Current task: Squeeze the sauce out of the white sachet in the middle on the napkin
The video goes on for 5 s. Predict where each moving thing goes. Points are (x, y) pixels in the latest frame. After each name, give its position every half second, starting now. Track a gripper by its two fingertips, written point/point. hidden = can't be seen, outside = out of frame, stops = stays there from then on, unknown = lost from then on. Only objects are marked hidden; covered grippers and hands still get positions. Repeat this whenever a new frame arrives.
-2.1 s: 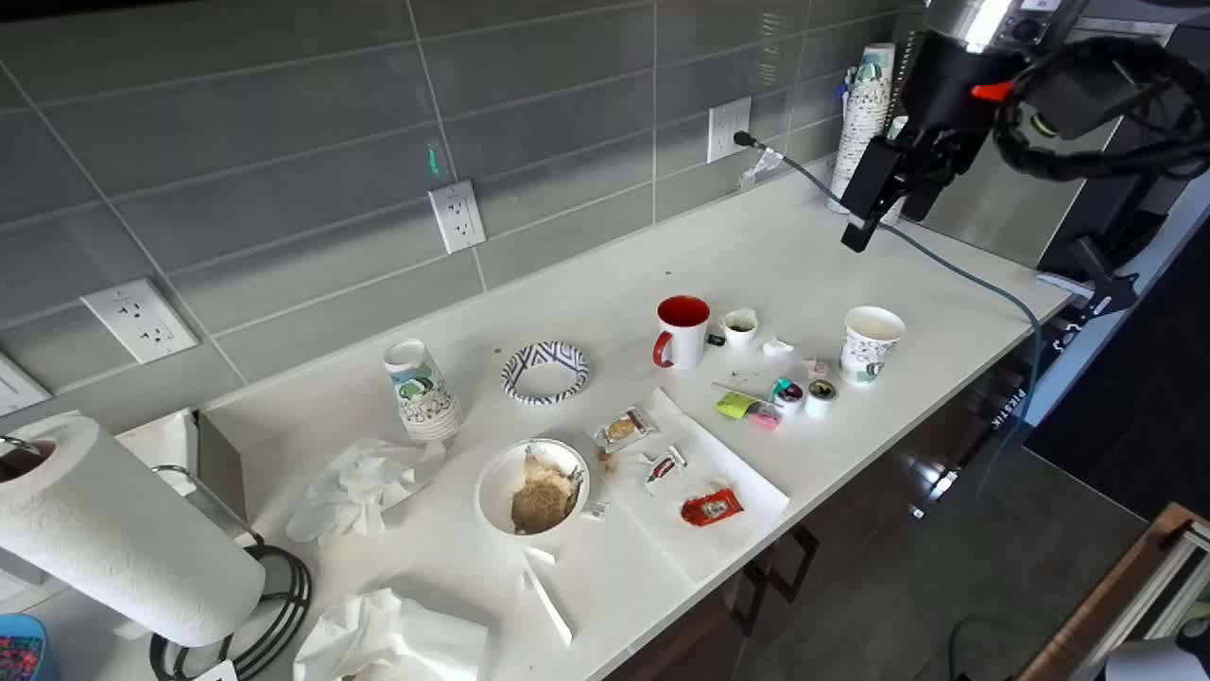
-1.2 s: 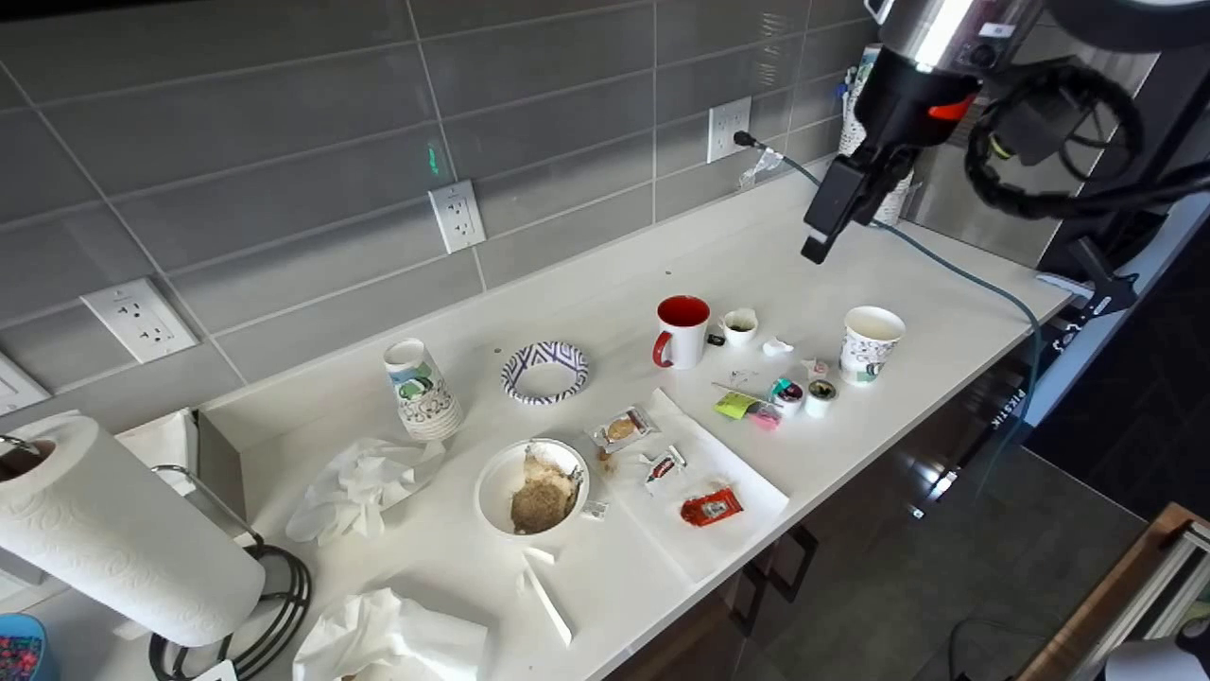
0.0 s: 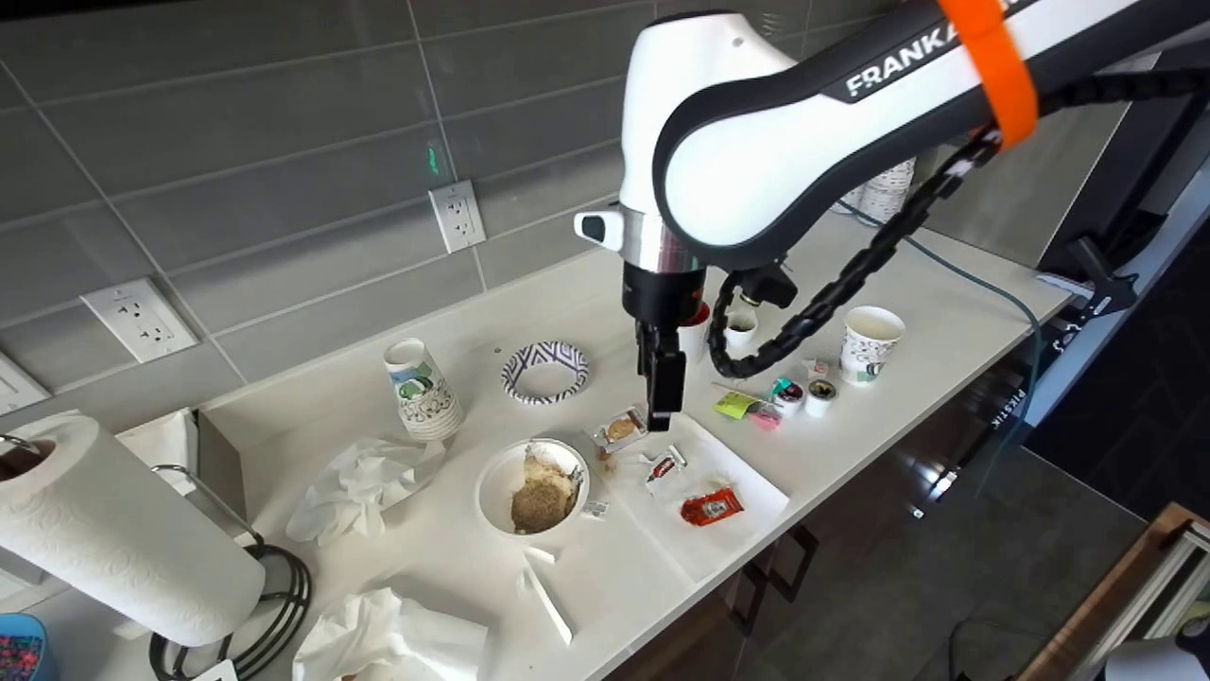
gripper: (648, 374)/(660, 425) (626, 407)/(641, 459) (634, 405)/(644, 460) (641, 431)/(653, 493) (656, 444)/(668, 506) (654, 438)/(669, 500) (653, 437)/(669, 492) (662, 457)/(668, 478) (664, 469)/(664, 469) stops

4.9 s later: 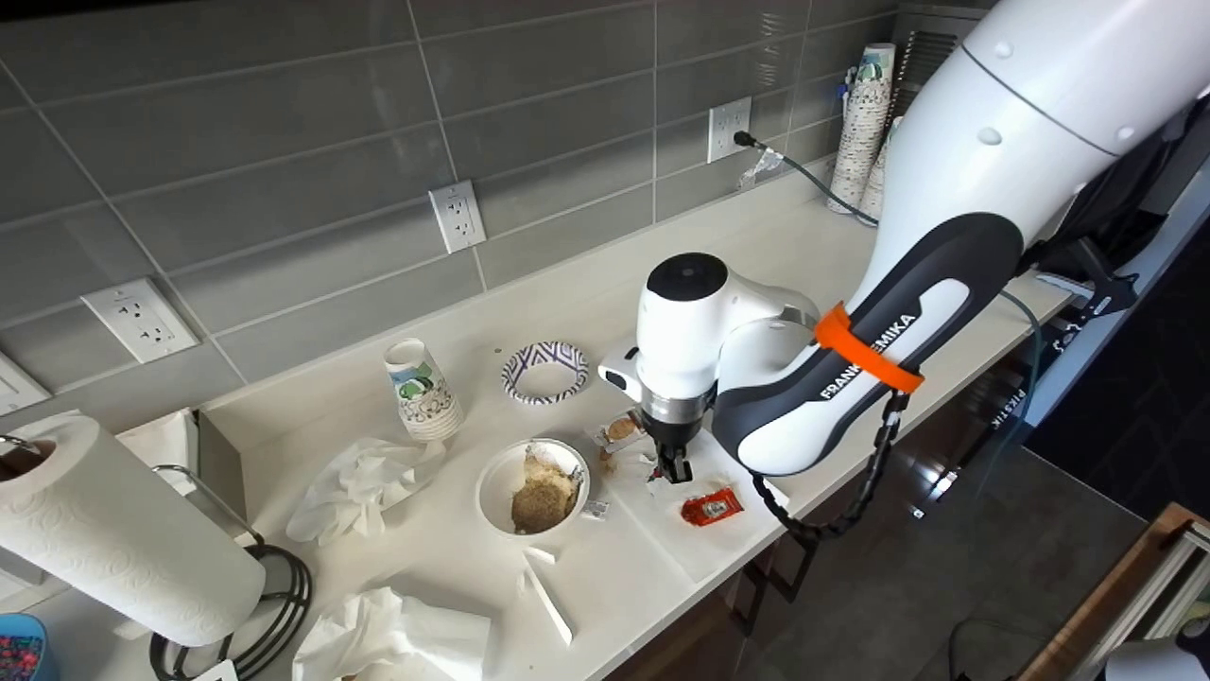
gripper: (665, 468)/(665, 469) (666, 469)/(666, 470) (653, 465)/(653, 466) (648, 462)/(648, 462) (645, 445)/(645, 445) (657, 456)/(657, 457) (665, 460)/(665, 461) stops

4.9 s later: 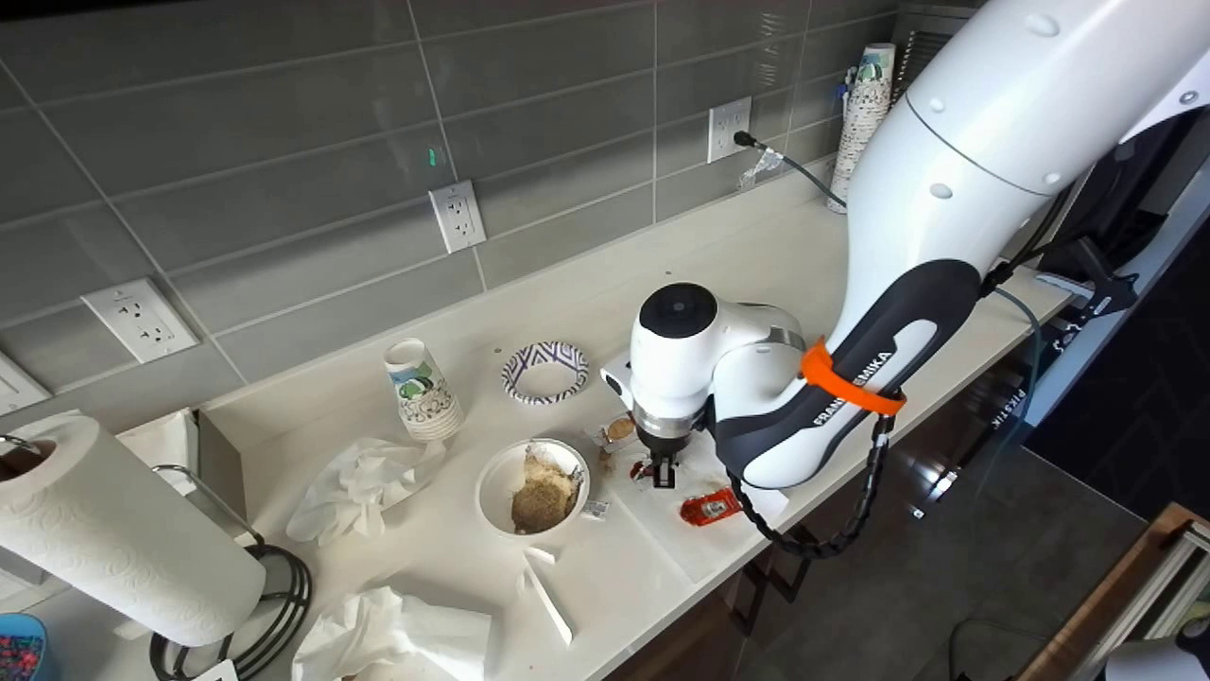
white sauce sachet: (656, 469) (668, 463) stops
gripper: (660, 468)/(660, 469) (672, 464)/(672, 465) (680, 462)/(680, 462) (681, 446)/(681, 447) (685, 447)/(685, 447) (680, 447)/(680, 447) (681, 448)/(681, 448) (681, 448)/(681, 449) (678, 440)/(678, 440) (675, 448)/(675, 449) (680, 457)/(680, 457)

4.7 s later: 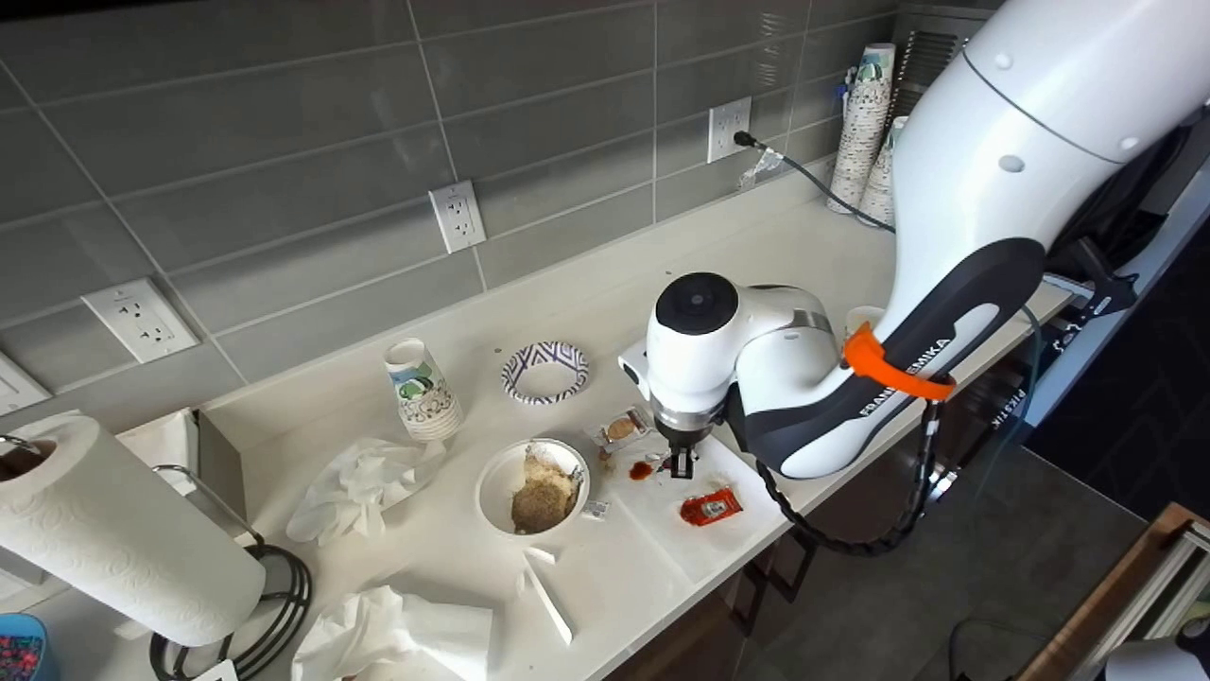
gripper: (679, 455)/(679, 455) (679, 460)/(679, 461) (670, 464)/(670, 464) (667, 468)/(667, 468) (661, 465)/(661, 465) (663, 463)/(663, 463) (663, 448)/(663, 449) (662, 419)/(657, 451) (680, 397)/(664, 452) (683, 393)/(655, 447) (689, 395)/(654, 449)

